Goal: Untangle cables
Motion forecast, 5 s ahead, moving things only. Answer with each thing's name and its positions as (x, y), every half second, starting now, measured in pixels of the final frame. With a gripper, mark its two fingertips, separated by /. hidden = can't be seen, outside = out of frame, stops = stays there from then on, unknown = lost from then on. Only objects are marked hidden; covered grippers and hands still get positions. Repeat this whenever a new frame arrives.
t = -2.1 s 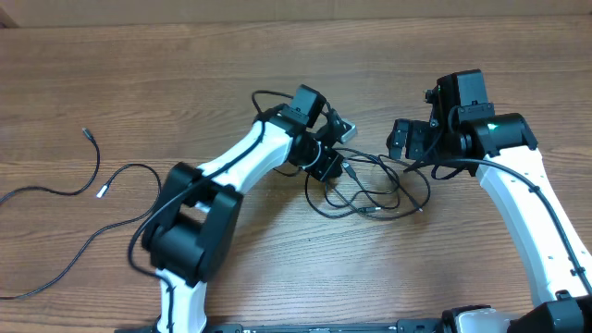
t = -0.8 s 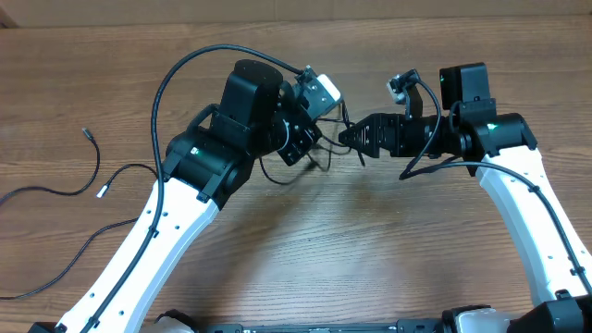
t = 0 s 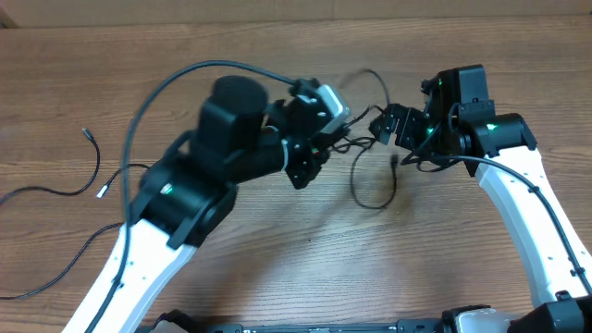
black USB cable: (356, 130) (384, 166) (384, 166) (384, 166) (384, 166) (386, 168) (388, 171) (388, 171) (388, 171) (380, 168) (365, 159)
thin black cable: (366, 165) (372, 178) (372, 199) (372, 199) (372, 199) (373, 200) (374, 202) (374, 202) (374, 202) (372, 198) (369, 188)
robot's left gripper: (345, 129)/(345, 129) (288, 121)/(288, 121) (279, 112)/(301, 131) (258, 110)/(299, 133) (243, 112)/(290, 133) (236, 117)/(287, 138) (233, 116)/(285, 136) (233, 117)/(285, 137) (233, 118)/(285, 138) (232, 119)/(284, 138) (231, 127)/(283, 146)
robot's right gripper: (375, 129)/(414, 145) (403, 137)/(448, 153) (385, 156)/(429, 165) (365, 159)/(404, 166) (344, 145)/(376, 154) (332, 151)/(361, 161) (338, 145)/(370, 154) (351, 137)/(389, 148) (346, 141)/(382, 154) (332, 143)/(351, 149) (323, 158)/(323, 158)

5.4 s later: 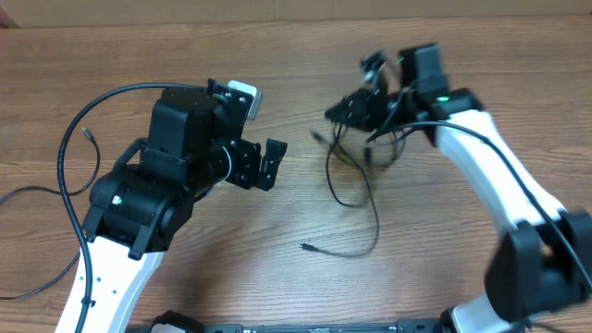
black USB cable: (353, 153) (336, 123) (345, 129) (345, 133) (303, 131) (180, 92) (81, 86) (53, 144) (47, 157) stops
thin black cable: (366, 181) (347, 144) (353, 149) (355, 158) stops
robot's left gripper: (234, 128)/(284, 147) (258, 119)/(303, 151) (292, 112)/(327, 152) (345, 130)/(346, 132) (308, 116)/(308, 116) (161, 61)/(161, 61) (50, 45)/(51, 45) outside (24, 121)/(52, 87) (148, 107)/(185, 94) (288, 114)/(323, 112)
robot's right gripper: (330, 112)/(330, 112) (350, 68)/(350, 68) (348, 61)/(348, 61) (346, 64)/(346, 64) (353, 73)/(383, 87) (365, 105)/(405, 112) (361, 111)/(402, 119) (361, 114)/(402, 121) (361, 115)/(402, 121) (380, 116)/(424, 130) (431, 121)/(475, 146)

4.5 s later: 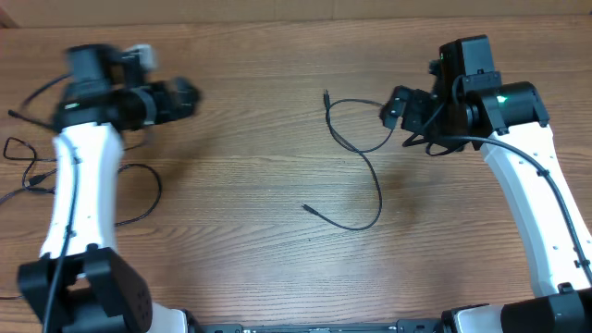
thin black cable: (355, 161) (355, 161) (355, 161) (355, 161) (355, 161) (353, 163) (349, 167) (280, 128) (153, 104) (103, 119) (90, 129)
robot's left gripper: (158, 106)/(196, 95) (295, 116)/(328, 114) (311, 118)/(351, 118) (313, 110)/(353, 113) (309, 120)/(346, 123) (318, 124)/(333, 125) (321, 128)/(321, 128) (247, 73)/(247, 73) (78, 66)/(78, 66) (24, 109)/(64, 71) (89, 110)/(124, 94)
robot's right gripper: (383, 116)/(428, 131) (432, 121)/(477, 147) (437, 123)/(482, 148) (437, 125)/(481, 150) (437, 124)/(481, 149) (437, 124)/(481, 149) (437, 125)/(481, 150) (437, 126)/(481, 151) (435, 126)/(479, 151) (435, 126)/(479, 151) (428, 127)/(472, 149)

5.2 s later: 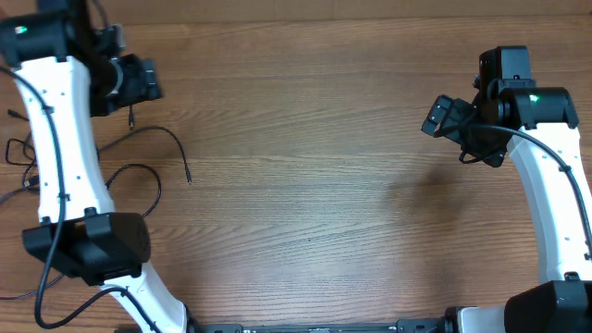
robot's left gripper: (128, 106)/(170, 94) (200, 101)/(248, 101) (207, 101)/(255, 102) (207, 101)/(255, 102) (215, 96)/(263, 99) (263, 64)/(314, 88) (244, 115)/(292, 129) (204, 150)/(250, 152) (202, 170)/(249, 184) (188, 174)/(238, 190) (170, 180)/(224, 192)

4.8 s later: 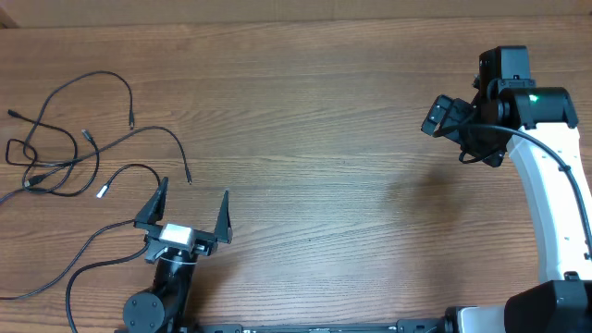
robot's left gripper: (171, 178)/(226, 191) (172, 190)/(222, 200) (170, 190)/(220, 200) (174, 187)/(225, 199) stops
robot's right gripper: (426, 127)/(470, 149) (426, 127)/(470, 149) (426, 127)/(470, 149) (426, 127)/(470, 149) (426, 127)/(470, 149) (426, 127)/(470, 149) (426, 127)/(470, 149) (426, 127)/(470, 149) (426, 122)/(470, 145) (409, 104)/(449, 119) (414, 146)/(454, 159)

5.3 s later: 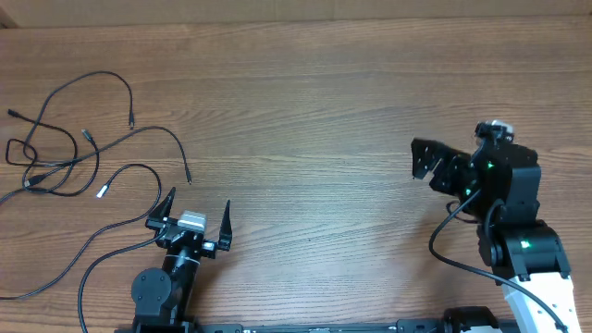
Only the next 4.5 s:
robot's right gripper: (416, 140)/(457, 153) (417, 156)/(455, 158) (417, 173)/(455, 172) (412, 188)/(449, 191) (413, 189)/(452, 190) (402, 197)/(448, 182) stops

